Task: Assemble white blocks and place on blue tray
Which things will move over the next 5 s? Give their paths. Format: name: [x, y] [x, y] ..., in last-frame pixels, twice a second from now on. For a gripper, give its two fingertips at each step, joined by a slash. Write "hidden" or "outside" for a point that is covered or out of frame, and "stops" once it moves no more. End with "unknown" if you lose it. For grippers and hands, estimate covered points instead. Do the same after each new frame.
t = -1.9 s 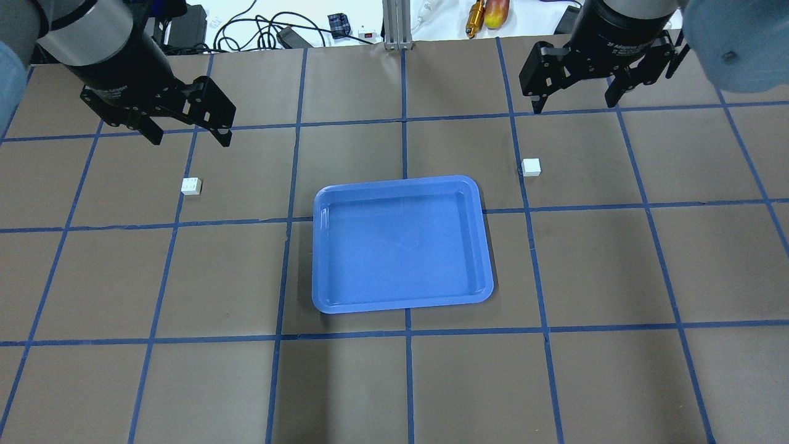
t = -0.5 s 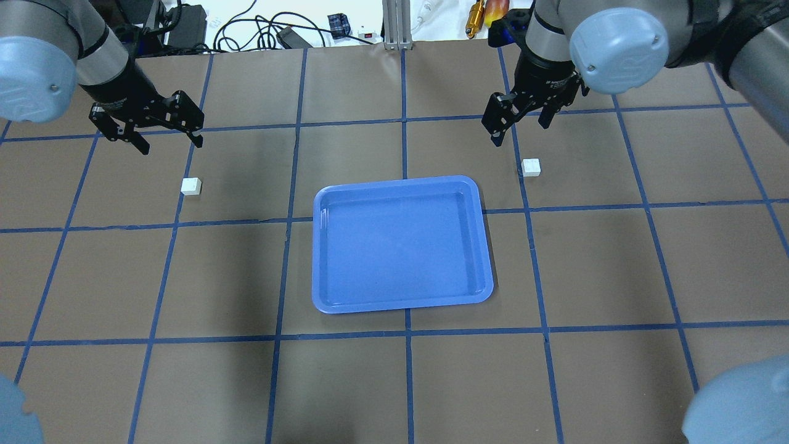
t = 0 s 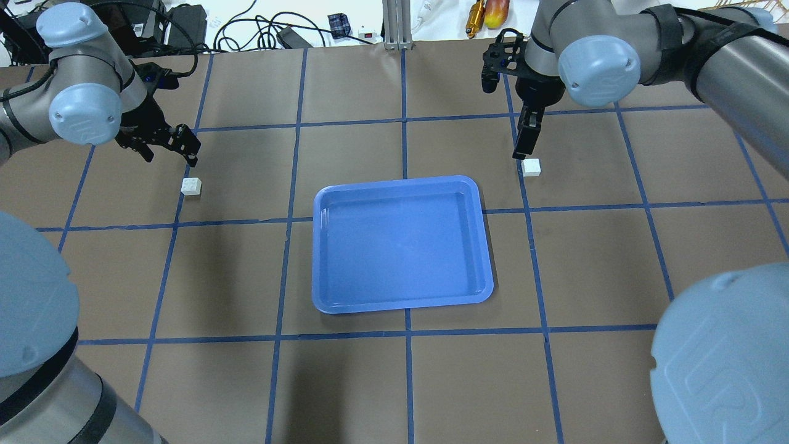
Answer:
white block: [191, 186] [191, 186] [191, 186] [189, 185] [193, 181] [252, 170] [297, 177] [368, 208] [386, 224] [390, 241] [385, 245]
white block: [531, 166] [531, 166] [531, 166] [531, 166] [531, 166] [531, 166] [531, 166] [530, 165] [528, 158] [495, 205] [463, 232]
robot's left gripper: [154, 159]/[194, 163] [168, 174]/[204, 178] [175, 187]/[205, 188] [183, 188]/[200, 189] [190, 183]/[205, 182] [245, 175]/[261, 169] [310, 194]/[322, 183] [367, 219]/[372, 204] [388, 239]/[389, 224] [390, 254]/[391, 239] [380, 256]/[382, 239]
robot's right gripper: [517, 157]/[525, 122] [544, 149]/[541, 114] [559, 165]/[552, 131] [545, 180]/[541, 144] [542, 187]/[538, 152] [539, 186]/[535, 152] [535, 182]/[532, 158] [532, 174]/[531, 160] [528, 168]/[526, 153] [499, 217]/[497, 201] [451, 246]/[450, 229]

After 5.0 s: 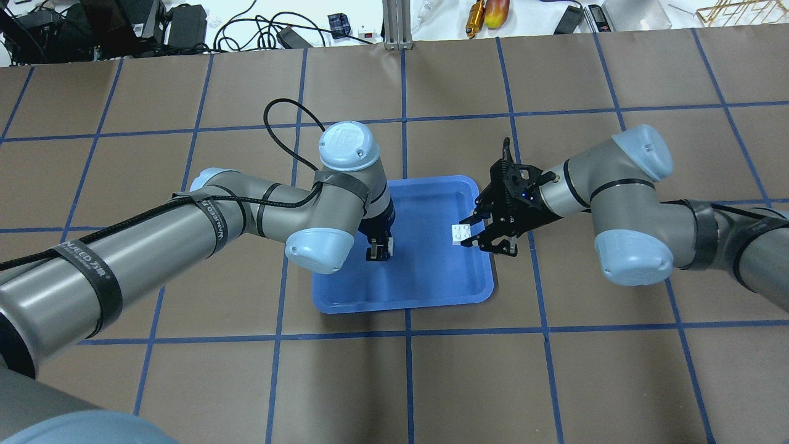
white block: [385, 245] [379, 239] [377, 237] [377, 237] [377, 237] [377, 237] [378, 235] [379, 233] stops
white block: [461, 233] [427, 239] [413, 240] [403, 235] [399, 234] stops
robot's left gripper: [379, 256]/[381, 238] [376, 256]/[378, 226] [356, 239]/[361, 213] [347, 210]/[348, 205] [353, 212]/[353, 212] [356, 218]/[356, 218] [357, 222]/[357, 222] [359, 223]/[359, 223] stops
robot's right gripper: [448, 247]/[447, 230] [419, 252]/[420, 235] [413, 248]/[414, 231] [404, 241]/[405, 225] [399, 243]/[400, 227] [398, 244]/[399, 229] [395, 246]/[396, 231] [394, 247]/[396, 232] [395, 254]/[401, 220] [397, 238]/[408, 198] [410, 216]/[424, 176]

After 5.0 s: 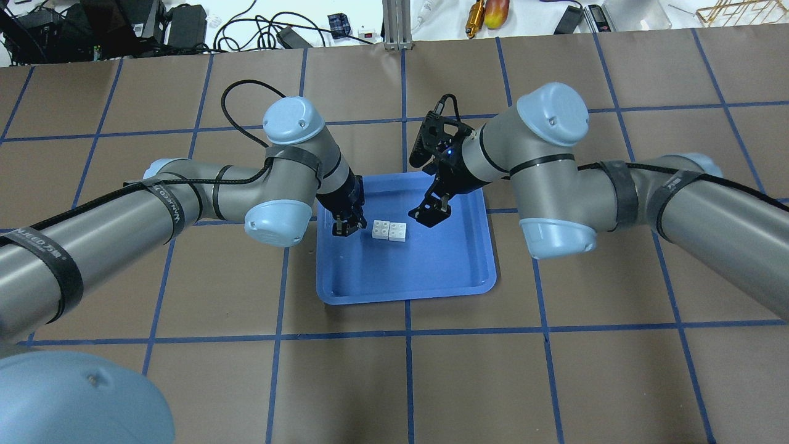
robot's left gripper: [361, 227]/[361, 226] [363, 228]/[363, 227] [367, 230]/[367, 229] [368, 230]/[368, 230] [371, 232]/[371, 232] [369, 220]/[369, 220] [345, 200]/[346, 198] [303, 200]/[319, 184] [277, 205]/[324, 185] [246, 200]/[298, 193] [184, 187]/[242, 181]
robot's right gripper: [411, 214]/[425, 173] [430, 160]/[447, 119] [470, 130]/[495, 86] [525, 133]/[572, 91] [523, 141]/[582, 111] [512, 116]/[578, 96] [529, 110]/[596, 99] [546, 116]/[615, 114] [547, 124]/[617, 124] stops

